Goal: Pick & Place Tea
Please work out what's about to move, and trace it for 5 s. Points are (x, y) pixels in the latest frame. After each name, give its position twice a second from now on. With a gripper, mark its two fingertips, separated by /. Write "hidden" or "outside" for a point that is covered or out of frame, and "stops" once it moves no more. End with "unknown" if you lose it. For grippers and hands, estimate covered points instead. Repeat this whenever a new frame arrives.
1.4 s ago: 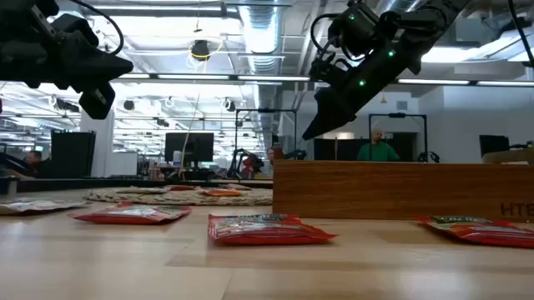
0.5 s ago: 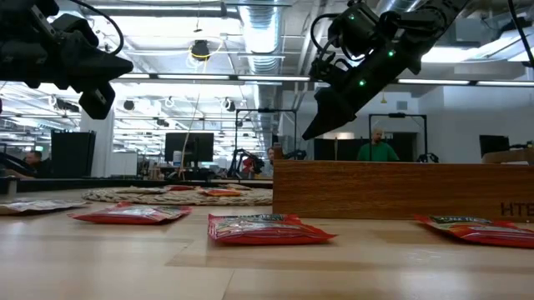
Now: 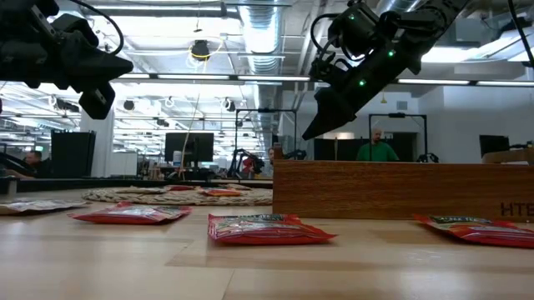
robot's right gripper: (304, 137)/(304, 137) (304, 137)/(304, 137) (335, 146)/(335, 146) (404, 113)/(404, 113) (405, 113)/(405, 113) (410, 139)/(410, 139) (415, 155)/(415, 153) (423, 166)/(428, 163) (425, 189)/(431, 184) (428, 205)/(432, 200) (430, 207)/(434, 205)

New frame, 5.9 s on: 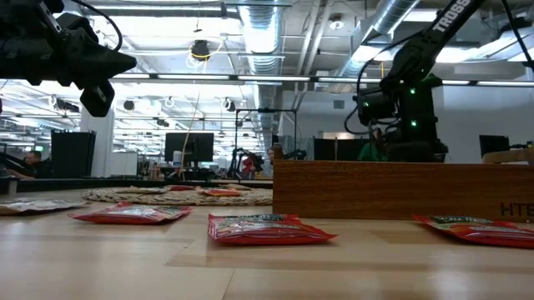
orange tea packet: hidden hidden (439, 103) (434, 75) (436, 90) (449, 109) (465, 127) (457, 135) (452, 138) (452, 140) (451, 163)
robot's right gripper: (425, 195)/(425, 195) (417, 175)/(417, 175) (431, 114)/(431, 114) (432, 74)/(432, 74) (433, 85)/(433, 85) (434, 109)/(434, 109) (458, 119)/(458, 119) (450, 127)/(450, 127) (446, 129)/(446, 129) stops

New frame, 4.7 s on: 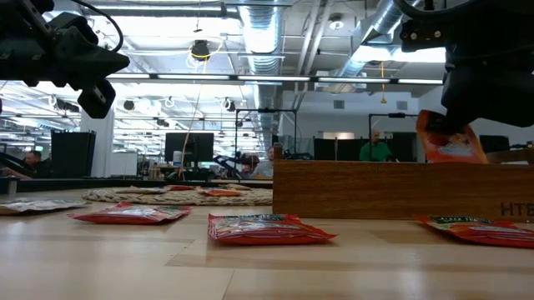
orange tea packet: (451, 141) (451, 178) hidden hidden hidden hidden hidden hidden hidden hidden hidden
robot's right gripper: (447, 130)/(447, 129) (447, 133)/(448, 126) (447, 125)/(448, 118) (436, 77)/(438, 75) outside outside outside outside outside outside outside

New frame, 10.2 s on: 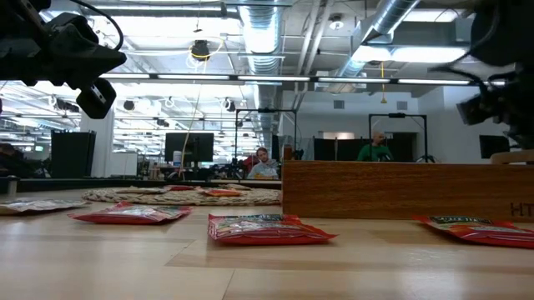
orange tea packet: hidden hidden hidden hidden hidden (486, 93) (479, 115) (473, 140) (478, 148) (480, 150) (476, 153)
robot's right gripper: outside outside/(531, 196) outside outside outside (502, 99)/(502, 99) (468, 115)/(468, 115) (475, 142)/(475, 142) (481, 143)/(481, 142) (486, 148)/(483, 145) (483, 142)/(479, 136)

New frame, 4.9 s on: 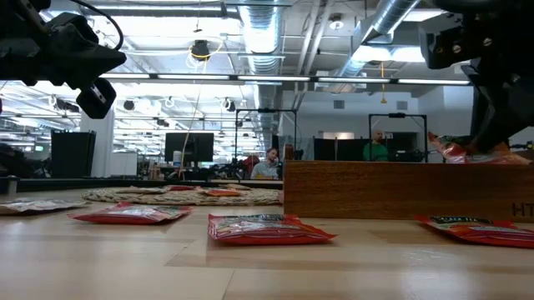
orange tea packet: (476, 153) (478, 150) (473, 162) (467, 173) (463, 182) stops
robot's right gripper: (482, 146)/(477, 139) (484, 142)/(480, 135) (485, 145)/(478, 134) (492, 145)/(479, 126) (481, 95)/(472, 87) (400, 49)/(396, 48) (372, 94)/(366, 99) (380, 128)/(373, 131) (379, 164)/(371, 165) (385, 207)/(376, 205) (386, 210)/(380, 209)

